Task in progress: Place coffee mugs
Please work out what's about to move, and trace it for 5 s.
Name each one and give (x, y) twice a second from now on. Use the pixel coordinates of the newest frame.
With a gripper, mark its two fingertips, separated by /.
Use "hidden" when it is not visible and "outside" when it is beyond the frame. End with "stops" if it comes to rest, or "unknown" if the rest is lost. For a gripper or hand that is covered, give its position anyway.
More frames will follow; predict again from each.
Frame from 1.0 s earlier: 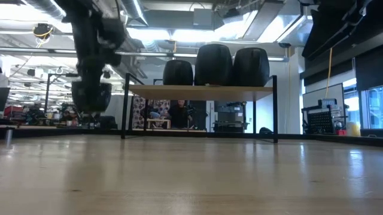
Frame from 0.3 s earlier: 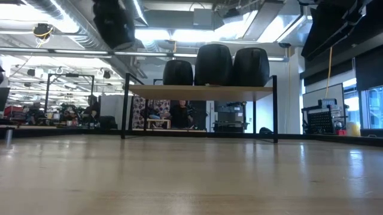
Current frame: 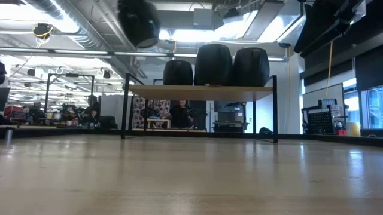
glossy black coffee mug: (139, 26) (164, 47) (161, 61) (166, 62) (171, 63) (174, 63) (175, 64) (174, 67) stops
robot's left gripper: (147, 20)/(147, 20) (172, 44)/(172, 44) (167, 61)/(167, 61) (174, 60)/(174, 60) (178, 60)/(179, 59) (182, 59)/(182, 58) (183, 58)/(185, 57) (183, 58)/(185, 57) (184, 50)/(186, 48) (174, 2)/outside (133, 2)/(133, 1)
robot's right gripper: (294, 52)/(301, 56) (294, 52)/(301, 56) (294, 52)/(301, 56) (294, 52)/(301, 56) (295, 52)/(302, 57) (294, 51)/(301, 56) (295, 51)/(301, 57) (295, 51)/(301, 57) (296, 51)/(302, 57) (270, 17)/(272, 30) (266, 2)/(265, 3)

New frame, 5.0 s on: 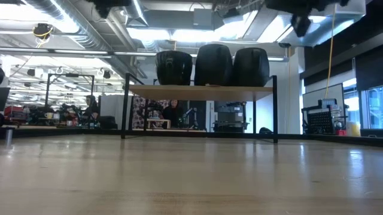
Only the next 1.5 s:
robot's left gripper: (133, 2)/(133, 1) (126, 15)/(126, 15) (114, 30)/(114, 29) (106, 38)/(106, 37)
robot's right gripper: (266, 2)/(265, 3) outside/(279, 2) (295, 15)/(294, 17) (306, 20)/(304, 23)

